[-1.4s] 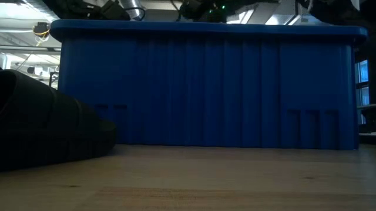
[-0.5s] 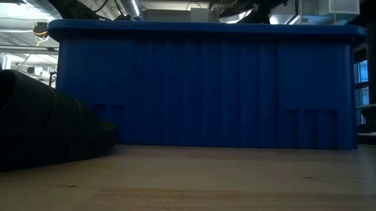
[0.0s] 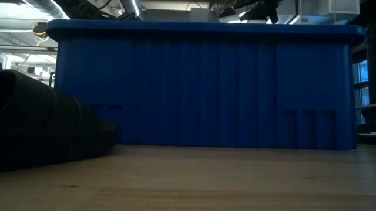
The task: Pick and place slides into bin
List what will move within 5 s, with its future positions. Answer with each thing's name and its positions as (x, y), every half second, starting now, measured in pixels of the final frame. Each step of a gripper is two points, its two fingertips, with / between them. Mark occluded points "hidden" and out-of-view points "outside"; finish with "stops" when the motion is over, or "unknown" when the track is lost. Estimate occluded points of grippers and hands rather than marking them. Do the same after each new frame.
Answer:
left gripper: (123, 70)/(142, 67) (123, 70)/(142, 67) (123, 70)/(142, 67) (123, 70)/(142, 67) (123, 70)/(142, 67) (115, 61)/(135, 58) (103, 41)/(125, 40) outside outside outside outside
right gripper: (219, 16)/(239, 19) (219, 16)/(239, 20) (219, 16)/(240, 20) (219, 16)/(240, 21) (219, 16)/(240, 21) (219, 16)/(240, 21) (220, 16)/(238, 23) (220, 16)/(231, 24) (219, 15)/(225, 21) stops

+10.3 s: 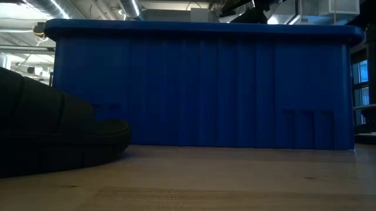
black slide sandal: hidden hidden (168, 13) (182, 22) (184, 23) (187, 24) (188, 24) (189, 23) (191, 22) (200, 21) (203, 16)
left gripper: outside outside (161, 10)/(172, 10) (172, 21)/(182, 21) (173, 23)/(184, 23) (175, 25)/(185, 25) (175, 25)/(186, 25) (176, 24)/(187, 24) (177, 23)/(188, 23) (181, 23)/(192, 23) (184, 19)/(195, 19)
right gripper: (219, 16)/(229, 23) (219, 16)/(231, 16) (219, 16)/(231, 11) (219, 15)/(223, 12) (216, 12)/(222, 13) (213, 9)/(220, 14) (205, 9)/(215, 13) (195, 10)/(207, 12) (189, 11)/(203, 14) (193, 9)/(210, 17) (194, 7)/(211, 15)

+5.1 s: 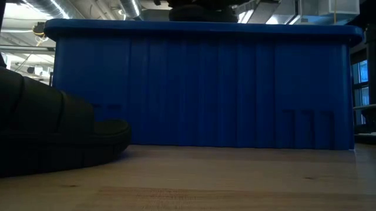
black slide sandal: (203, 15) (201, 16) (200, 18) (199, 22) (198, 21) (197, 20) (199, 16) (200, 16) (207, 25) hidden hidden
left gripper: (184, 18)/(195, 18) outside outside outside outside (188, 13)/(199, 11) (190, 9)/(201, 7) (192, 9)/(202, 7) (189, 5)/(200, 7) (172, 8)/(181, 8) (155, 12)/(162, 9)
right gripper: (194, 7)/(211, 14) (193, 9)/(211, 16) (193, 12)/(210, 18) (193, 16)/(210, 22) (196, 17)/(212, 22) (199, 19)/(213, 22) (203, 16)/(216, 20) (204, 16)/(217, 20) (210, 25)/(224, 27) (226, 34)/(243, 37) (241, 44)/(261, 47)

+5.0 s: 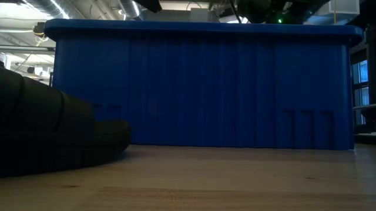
left gripper: (155, 12)/(162, 9) (149, 25)/(159, 25) (146, 27)/(156, 26) (146, 27)/(155, 26) (146, 27)/(155, 26) (146, 27)/(155, 26) (146, 27)/(155, 26) (150, 21)/(160, 20) outside outside (28, 18)/(42, 29)
right gripper: (241, 44)/(261, 47) (250, 47)/(270, 50) (255, 49)/(275, 52) (256, 50)/(276, 53) (253, 47)/(274, 50) (247, 41)/(267, 44) (235, 29)/(256, 32) (214, 20)/(229, 23) (200, 14)/(216, 19) (200, 14)/(214, 18) (200, 15)/(213, 18)

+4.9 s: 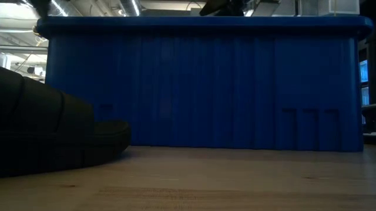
black slide sandal: (48, 125) (48, 125) (48, 125) (48, 125) (48, 125) (48, 125) (46, 123) (45, 121) (45, 120) (45, 117) (42, 100)
left gripper: (31, 8)/(45, 20) (17, 56)/(30, 66) (20, 83)/(31, 91) (26, 89)/(36, 95) (25, 91)/(36, 97) (25, 94)/(35, 99) (14, 93)/(24, 97) (11, 92)/(20, 95) (11, 91)/(20, 95) (9, 87)/(19, 91) (7, 72)/(16, 76)
right gripper: (200, 14)/(213, 18) (199, 17)/(212, 19) (196, 18)/(210, 21) (194, 19)/(209, 21) stops

